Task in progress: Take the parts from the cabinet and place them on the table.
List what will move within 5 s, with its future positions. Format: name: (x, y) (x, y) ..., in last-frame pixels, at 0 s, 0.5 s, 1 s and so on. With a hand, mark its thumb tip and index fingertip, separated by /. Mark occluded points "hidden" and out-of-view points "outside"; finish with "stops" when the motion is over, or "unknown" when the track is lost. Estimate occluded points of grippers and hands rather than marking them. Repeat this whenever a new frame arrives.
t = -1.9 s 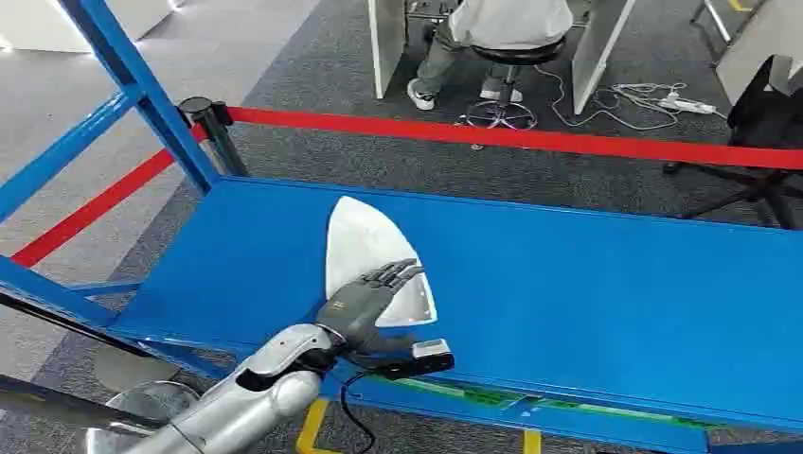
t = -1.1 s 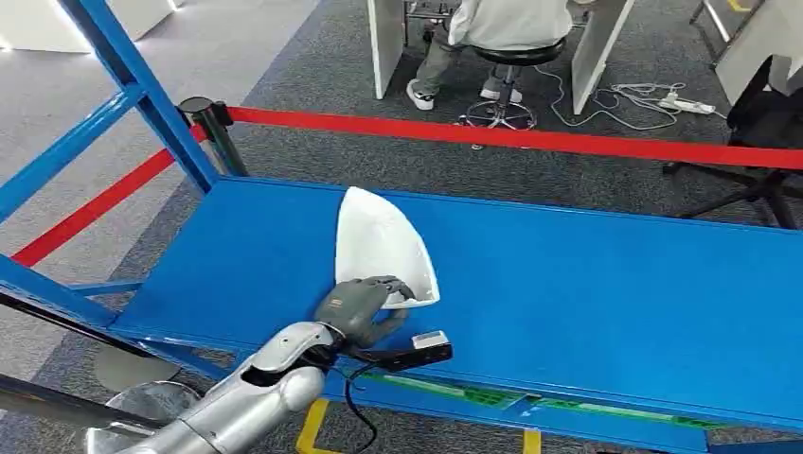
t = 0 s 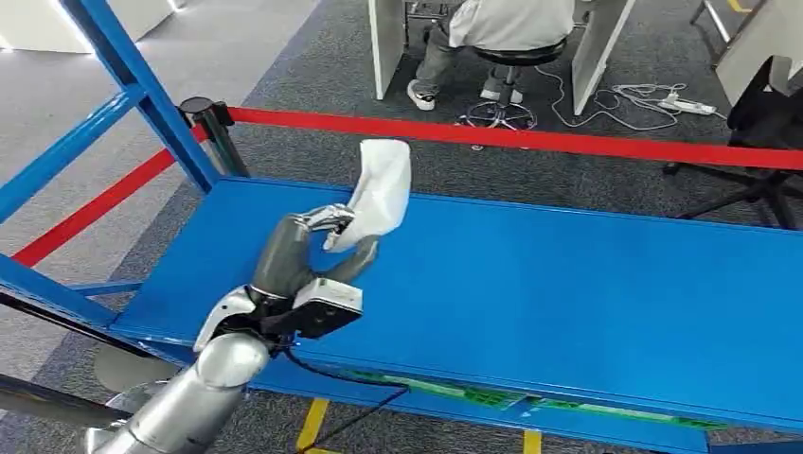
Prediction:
white mirror cover: (374, 197) (319, 161) (292, 157) (298, 163) (308, 171) (321, 180) (312, 186) (305, 191) (300, 191) (292, 191) (291, 193)
left robot hand: (374, 240)/(350, 219) (310, 214)/(287, 193) (291, 211)/(261, 189) (290, 213)/(261, 191) (294, 225)/(265, 201) (302, 242)/(272, 216) (293, 253)/(260, 226) (289, 260)/(255, 231) (286, 260)/(251, 230) (280, 257)/(243, 228) (280, 260)/(242, 231)

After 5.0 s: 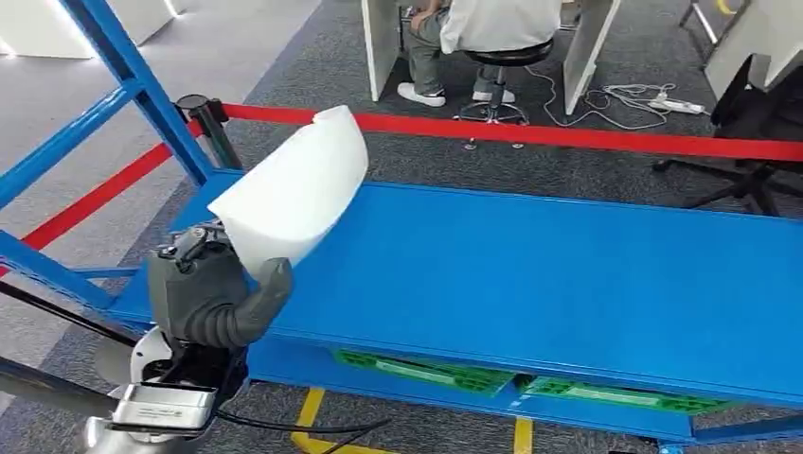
white mirror cover: (291, 193) (287, 192) (284, 192) (283, 192) (291, 197) (299, 203) (304, 207) (301, 208) (307, 210) stops
left robot hand: (280, 260)/(242, 231) (277, 258)/(240, 231) (277, 262)/(237, 233) (277, 261)/(236, 233) (283, 269)/(241, 241) (288, 276)/(246, 248) (292, 282)/(249, 253) (291, 282)/(248, 253) (291, 283)/(250, 253) (283, 267)/(245, 237) (286, 266)/(246, 238)

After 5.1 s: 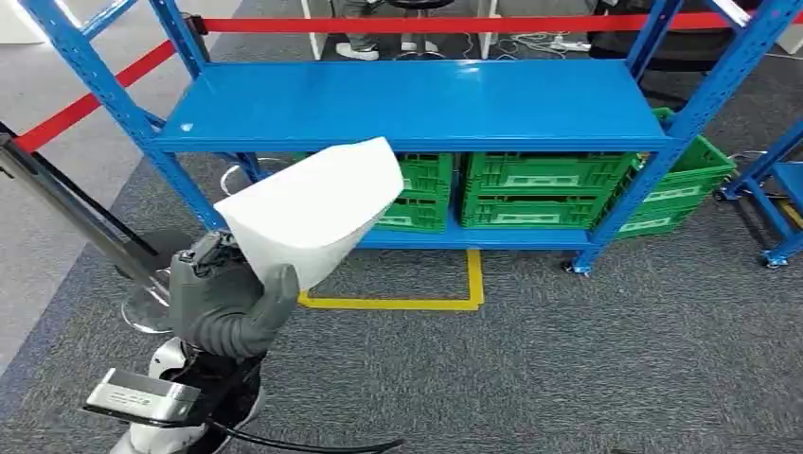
white mirror cover: (309, 211) (300, 204) (292, 198) (294, 199) (310, 215) (330, 223) (338, 229) (319, 227) (327, 223) (322, 219) (314, 218)
left robot hand: (286, 266)/(246, 238) (265, 257)/(225, 231) (262, 256)/(218, 230) (270, 258)/(226, 232) (284, 273)/(247, 243) (303, 279)/(268, 249) (310, 283)/(274, 254) (299, 278)/(262, 251) (303, 277)/(266, 250) (298, 270)/(261, 244) (292, 267)/(254, 243)
standing person's hand holding controller: outside outside outside outside outside outside outside outside (704, 148)/(700, 150) (622, 127)/(617, 130) (539, 114)/(534, 116)

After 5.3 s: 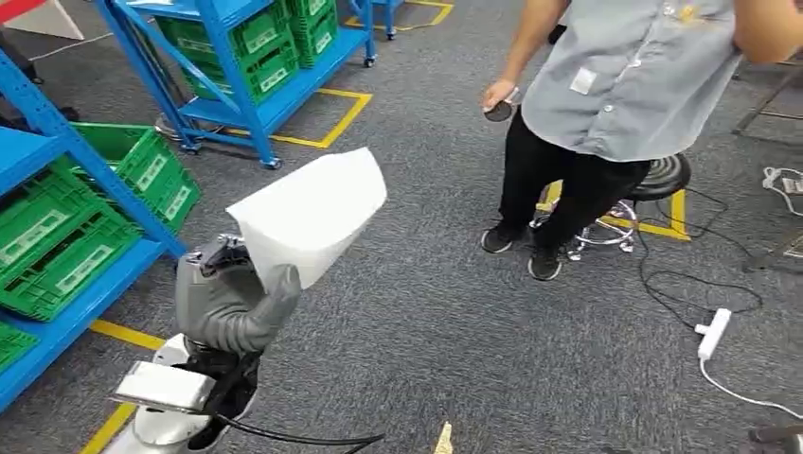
white mirror cover: (309, 217) (313, 215) (311, 218) (298, 213) (274, 209) (251, 208) (238, 207) (232, 207) (231, 207) (228, 204) (224, 204)
left robot hand: (287, 266)/(250, 242) (292, 265)/(255, 241) (290, 264)/(254, 241) (277, 264)/(239, 241) (253, 259)/(213, 239) (232, 258)/(189, 239) (220, 258)/(175, 240) (215, 259)/(169, 241) stops
standing person's hand holding controller: (489, 108)/(483, 109) (394, 103)/(388, 104) (308, 104)/(301, 106) (219, 119)/(212, 119) (130, 139)/(121, 138) (34, 176)/(25, 176) outside outside outside outside outside

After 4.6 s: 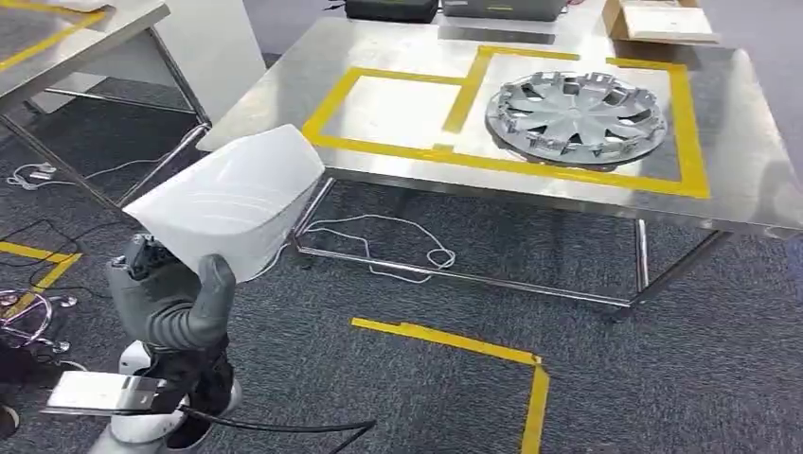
white mirror cover: (228, 204) (223, 204) (220, 203) (219, 204) (217, 204) (210, 204) (203, 204) (193, 205) (186, 207) (180, 208) (173, 207)
left robot hand: (215, 257)/(167, 240) (211, 255)/(163, 238) (209, 255)/(161, 238) (207, 257)/(159, 239) (206, 258)/(157, 240) (199, 258)/(150, 240) (192, 257)/(143, 240) (184, 256)/(134, 238) (178, 258)/(126, 238) (172, 260)/(120, 240) (167, 257)/(114, 238)
seated person's left hand: outside outside outside outside outside outside (379, 10)/(366, 10) (380, 12)/(367, 13) (373, 19)/(359, 20) (365, 27)/(350, 27) (368, 31)/(353, 31)
seated person's right hand: outside outside outside outside (514, 2)/(517, 8) (506, 8)/(508, 13) (497, 13)/(499, 19) (500, 17)/(503, 24) (494, 23)/(496, 31) (491, 29)/(492, 36) (498, 35)/(499, 42)

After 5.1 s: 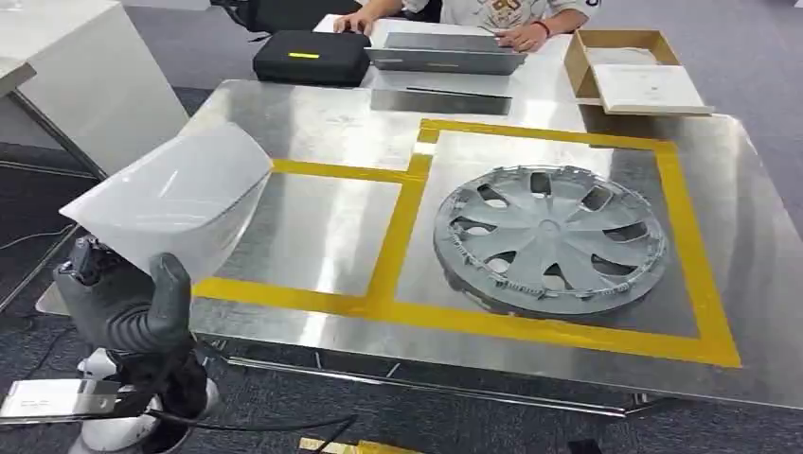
white mirror cover: (172, 207) (179, 209) (160, 206) (141, 203) (123, 204) (108, 211) (167, 218) (231, 223) (244, 227) (254, 226) (257, 221)
left robot hand: (167, 256)/(113, 237) (166, 248)/(120, 233) (147, 238)/(105, 226) (128, 227)/(89, 219) (110, 221)/(73, 216) (94, 223)/(59, 221) (146, 226)/(120, 217) (216, 233)/(197, 222) (230, 236)/(213, 224) (240, 236)/(224, 225) (243, 235)/(227, 223)
seated person's left hand: (368, 33)/(353, 33) (359, 43)/(344, 41) (362, 44)/(347, 43) (365, 46)/(350, 44) (363, 46)/(349, 45) (356, 46)/(343, 45) (358, 48)/(344, 46) (354, 45)/(340, 44) (350, 48)/(336, 48) (354, 49)/(340, 49) (363, 48)/(349, 46)
seated person's right hand: (499, 36)/(499, 44) (492, 43)/(493, 50) (495, 46)/(496, 53) (498, 49)/(499, 56) (497, 50)/(498, 57) (489, 48)/(491, 55) (492, 49)/(493, 55) (487, 46)/(488, 54) (484, 47)/(485, 55) (488, 49)/(489, 56) (497, 50)/(498, 58)

